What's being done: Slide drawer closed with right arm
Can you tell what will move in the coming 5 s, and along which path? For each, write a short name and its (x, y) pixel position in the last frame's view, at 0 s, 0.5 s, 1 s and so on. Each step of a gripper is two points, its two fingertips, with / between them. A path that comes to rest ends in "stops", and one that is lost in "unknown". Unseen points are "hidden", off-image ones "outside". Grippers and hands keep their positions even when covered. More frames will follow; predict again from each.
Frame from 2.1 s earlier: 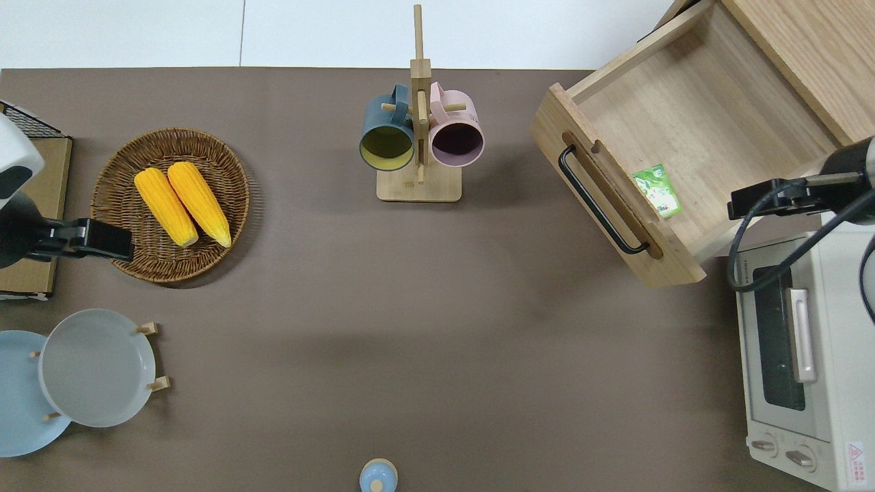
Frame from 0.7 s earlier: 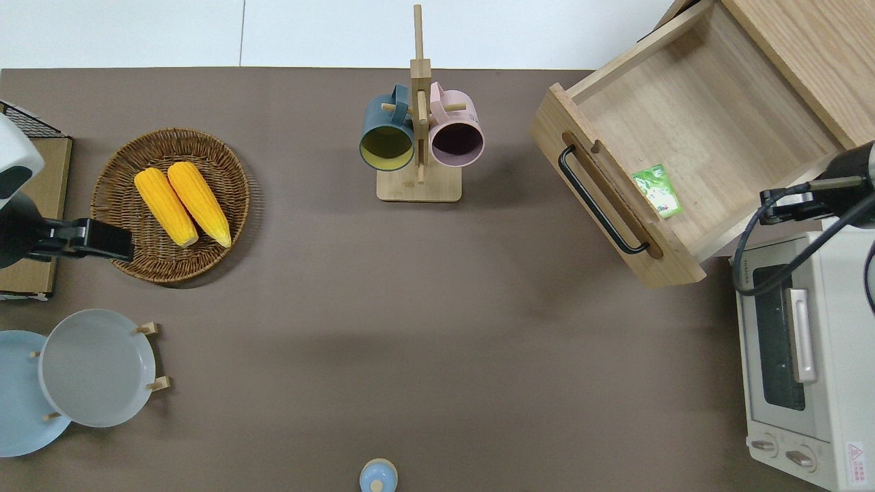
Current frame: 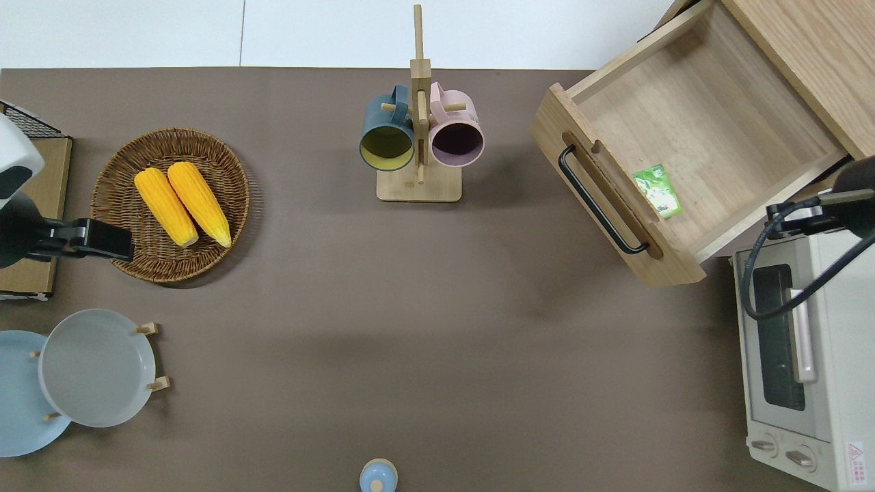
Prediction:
wooden drawer with black handle: (686, 142) (686, 142) (686, 142) (686, 142) (686, 142) (686, 142) (686, 142) (694, 137) (716, 123) (738, 108) (765, 89)
robot's right gripper: (772, 231)/(771, 232) (744, 241)/(743, 241) (666, 261)/(665, 261) (595, 264)/(594, 264) (552, 263)/(551, 263) (536, 264)/(535, 264) (537, 250)/(537, 249) (547, 231)/(547, 230) (571, 219)/(570, 218) (603, 201)/(602, 201) (640, 188)/(640, 187)

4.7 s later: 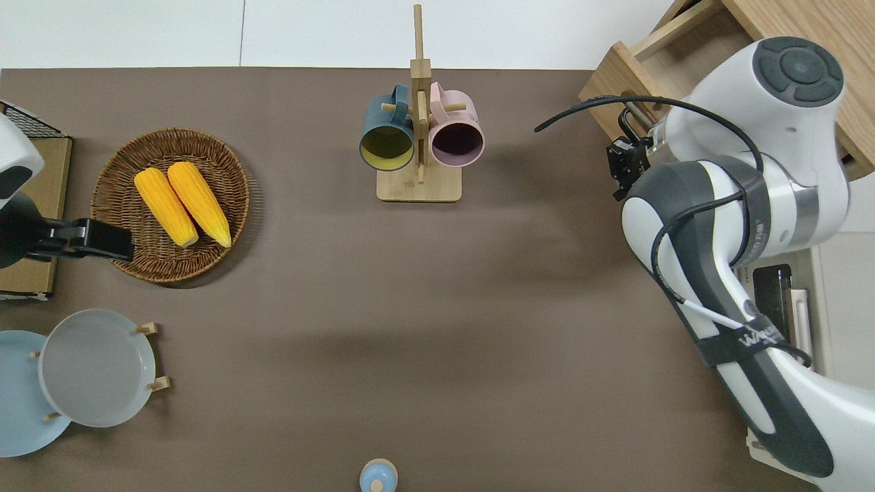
wooden drawer with black handle: (748, 101) (779, 80) (795, 70) (816, 57) (828, 49) stops
robot's right gripper: (622, 193)/(622, 193) (654, 183)/(653, 182) (671, 178)/(671, 177) (701, 168)/(701, 168) (720, 165)/(720, 164) (721, 163)/(721, 163) (719, 161)/(719, 160) (677, 157)/(676, 157) (648, 178)/(648, 178) (671, 194)/(671, 193) (693, 208)/(692, 208)

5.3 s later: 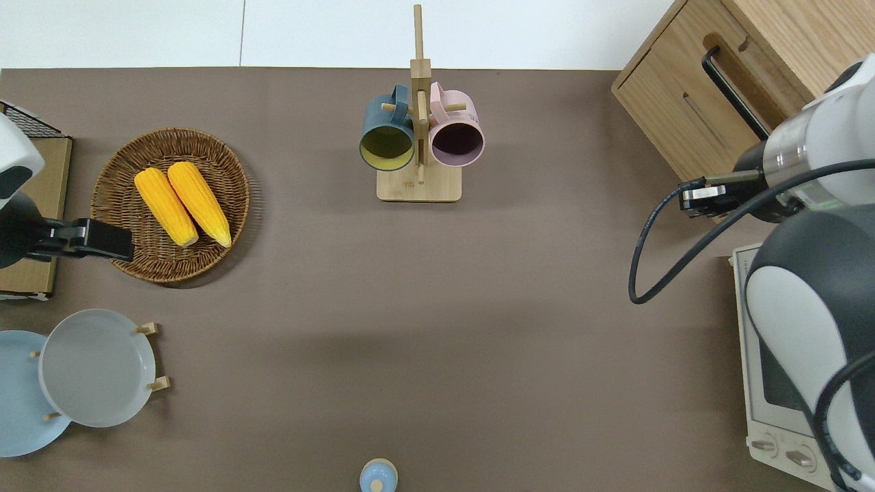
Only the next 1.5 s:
robot's right gripper: (707, 209)/(694, 210) (738, 206)/(671, 210) stops

